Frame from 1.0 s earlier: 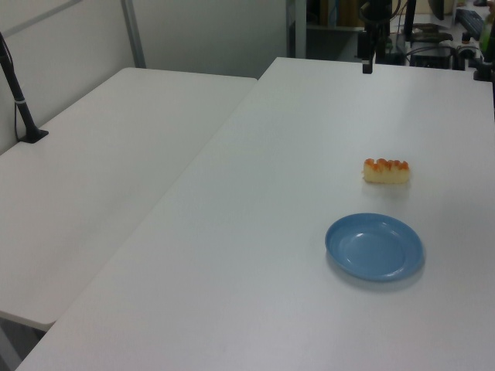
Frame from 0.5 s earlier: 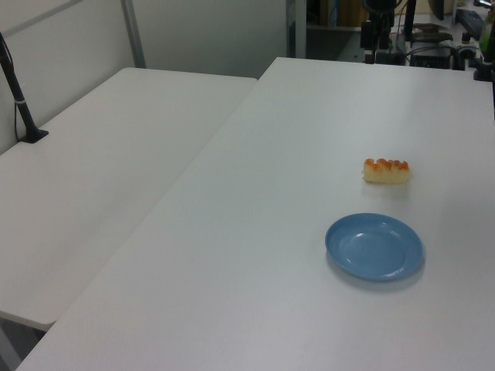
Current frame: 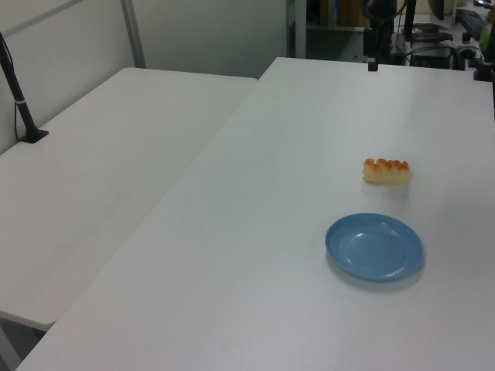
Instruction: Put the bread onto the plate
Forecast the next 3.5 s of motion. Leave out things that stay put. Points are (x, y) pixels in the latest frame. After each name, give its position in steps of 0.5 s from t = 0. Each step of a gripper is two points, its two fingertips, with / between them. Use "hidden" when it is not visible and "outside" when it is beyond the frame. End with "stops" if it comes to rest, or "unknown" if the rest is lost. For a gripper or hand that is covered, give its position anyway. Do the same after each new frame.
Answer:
bread with orange topping: (386, 172) (386, 172) (386, 171) (381, 170) (371, 169) (365, 204) (368, 236) (371, 240)
gripper: (385, 57)/(374, 71) (389, 104)/(385, 121) (394, 148)/(395, 168) (390, 166)/(391, 172) (376, 158)/(376, 162) (377, 201)/(377, 206) (375, 216)/(373, 237) (368, 100)/(361, 117)

